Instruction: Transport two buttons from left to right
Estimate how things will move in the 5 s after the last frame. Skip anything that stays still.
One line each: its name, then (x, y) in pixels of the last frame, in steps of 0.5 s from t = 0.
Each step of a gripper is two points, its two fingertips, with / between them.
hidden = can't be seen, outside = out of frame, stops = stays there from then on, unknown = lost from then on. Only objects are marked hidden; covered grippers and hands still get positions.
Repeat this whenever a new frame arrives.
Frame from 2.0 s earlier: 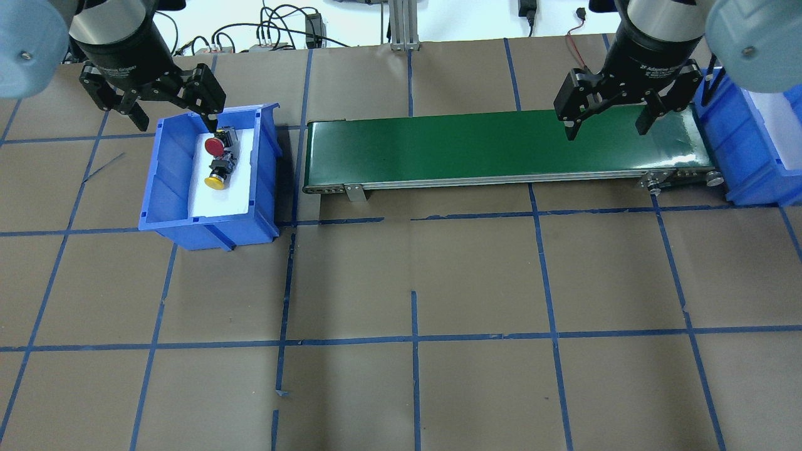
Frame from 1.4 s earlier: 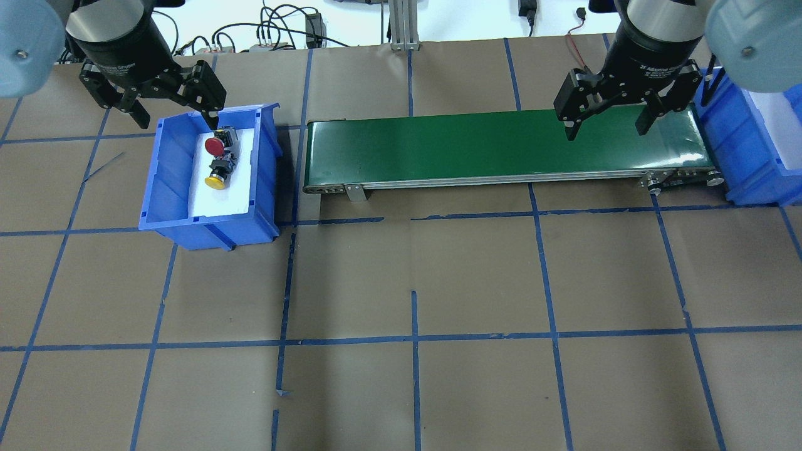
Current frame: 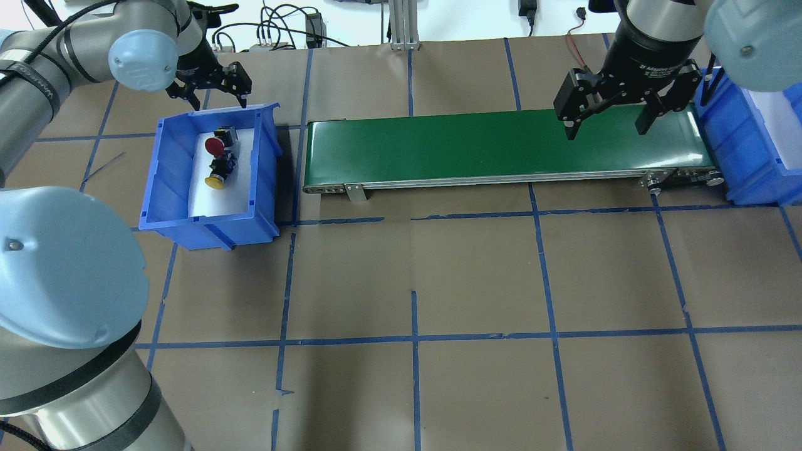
red push button: (219, 142) (219, 142) (219, 142) (218, 141) (216, 133) (209, 107) (230, 89) (310, 103) (357, 118) (378, 133) (400, 148)
robot's left gripper: (199, 107)/(242, 104) (205, 122)/(246, 119) (208, 129)/(244, 127) (214, 137)/(239, 135) (218, 134)/(232, 133) (203, 106)/(219, 105) (228, 83)/(245, 81) (308, 97)/(325, 93) (363, 118)/(378, 114) (378, 130)/(394, 125) (352, 117)/(394, 103)

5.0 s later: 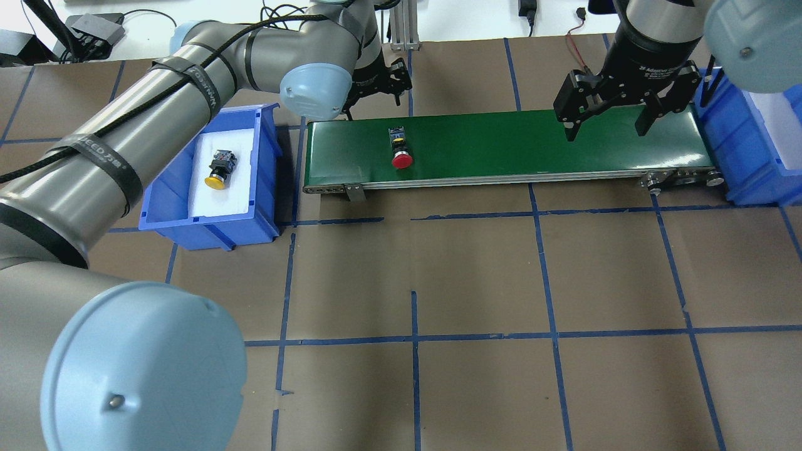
red push button: (400, 148) (407, 148) (413, 147) (419, 147) (425, 147) (432, 146) (439, 145) (445, 145) (467, 138) (491, 130) (559, 120)
yellow push button: (219, 169) (219, 169) (219, 169) (219, 169) (219, 169) (219, 169) (219, 167) (218, 165) (218, 138) (218, 108) (251, 103)
robot's left gripper: (352, 117)/(394, 103) (259, 90)/(304, 81) (200, 113)/(244, 109) (183, 136)/(224, 133) (188, 153)/(226, 150) (200, 164)/(233, 161) (205, 171)/(237, 168) (213, 170)/(233, 169) (194, 139)/(212, 138) (191, 104)/(212, 103) (260, 98)/(281, 95)
robot's right gripper: (570, 137)/(635, 133) (569, 135)/(633, 131) (545, 129)/(605, 124) (498, 121)/(552, 118) (451, 107)/(500, 105) (427, 116)/(472, 115) (423, 126)/(466, 125) (423, 134)/(464, 132) (439, 140)/(461, 139) (461, 135)/(477, 133) (537, 103)/(553, 102)

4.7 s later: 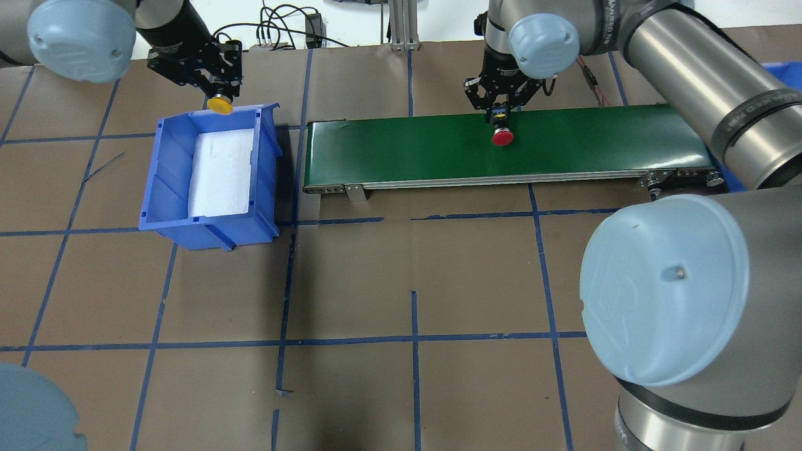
red push button: (501, 127) (602, 115) (702, 104) (759, 98) hidden hidden (792, 139) (789, 139) (784, 140) stops
yellow push button: (218, 95) (276, 109) (333, 122) (360, 137) (358, 144) (364, 144) (370, 144) (377, 144) (383, 143) (389, 143) (396, 142)
robot's left gripper: (213, 95)/(235, 93) (295, 105)/(315, 102) (346, 125)/(365, 121) (353, 131)/(377, 125) (321, 118)/(366, 109) (261, 110)/(310, 106) (182, 107)/(239, 102) (136, 101)/(199, 93) (134, 103)/(197, 95) (138, 108)/(201, 100) (148, 108)/(211, 100)
robot's right gripper: (488, 122)/(504, 121) (575, 90)/(592, 89) (674, 81)/(693, 79) (780, 96)/(799, 94) outside (793, 119)/outside (777, 129)/(794, 127) (766, 136)/(782, 134) (765, 137)/(784, 134) (765, 133)/(789, 129) (775, 107)/(801, 102)

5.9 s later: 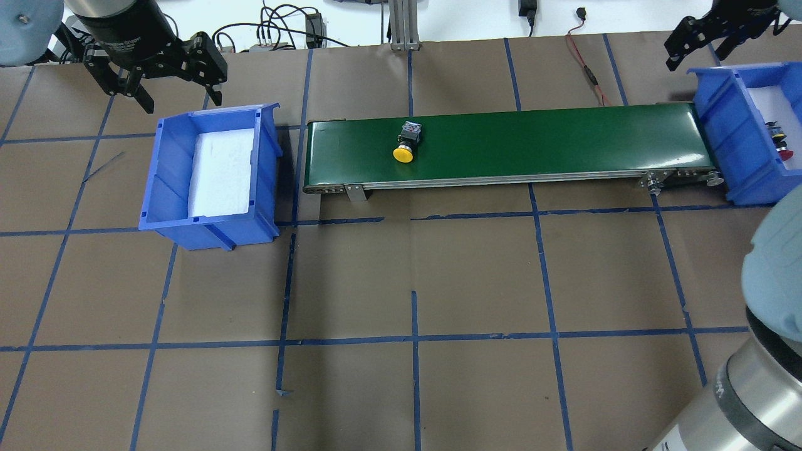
yellow push button: (407, 142) (414, 142) (421, 142) (428, 142) (434, 141) (441, 140) (448, 140) (455, 140) (461, 139) (487, 128) (557, 107)
robot's right gripper: (670, 67)/(716, 58) (587, 65)/(635, 65) (522, 74)/(569, 80) (484, 93)/(529, 102) (459, 113)/(502, 123) (447, 120)/(489, 131) (445, 120)/(487, 131) (443, 123)/(483, 133) (450, 130)/(477, 135) (465, 128)/(484, 130) (543, 95)/(564, 94)

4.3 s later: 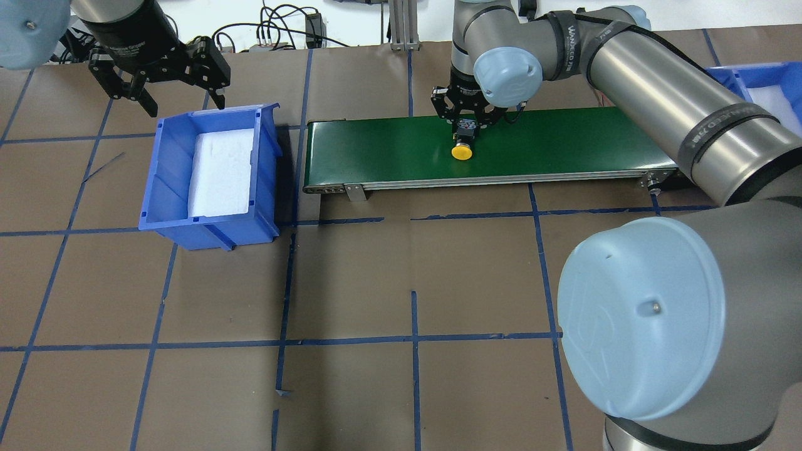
yellow push button: (464, 139) (518, 114) (618, 100) (696, 93) (737, 92) (777, 92) (785, 93) (771, 98) (771, 106) stops
robot's right gripper: (456, 131)/(478, 134) (501, 109)/(521, 109) (604, 84)/(625, 81) (716, 86)/(738, 81) outside (789, 76)/outside (771, 77)/(791, 71) (756, 87)/(775, 83) (754, 95)/(773, 91) stops

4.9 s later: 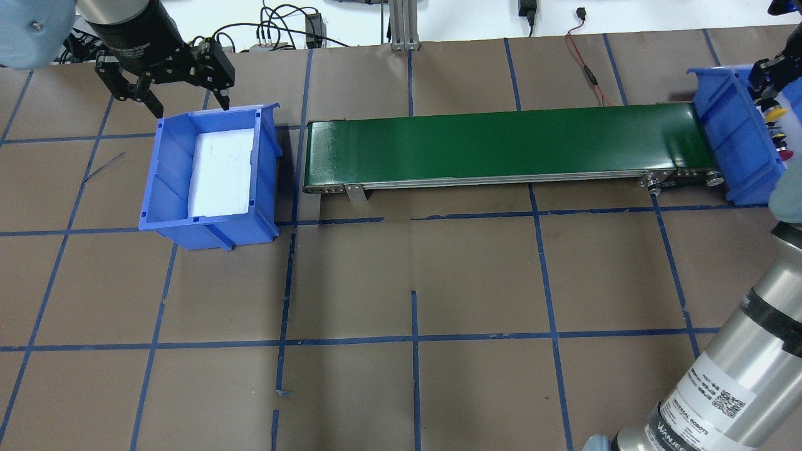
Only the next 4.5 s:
robot's right gripper: (754, 97)/(774, 92) (753, 96)/(778, 91) (765, 71)/(795, 64) (720, 37)/(768, 25) (646, 16)/(700, 7) (629, 40)/(690, 32) (609, 109)/(671, 101) (595, 127)/(657, 117) (581, 131)/(642, 119) (574, 133)/(635, 119)

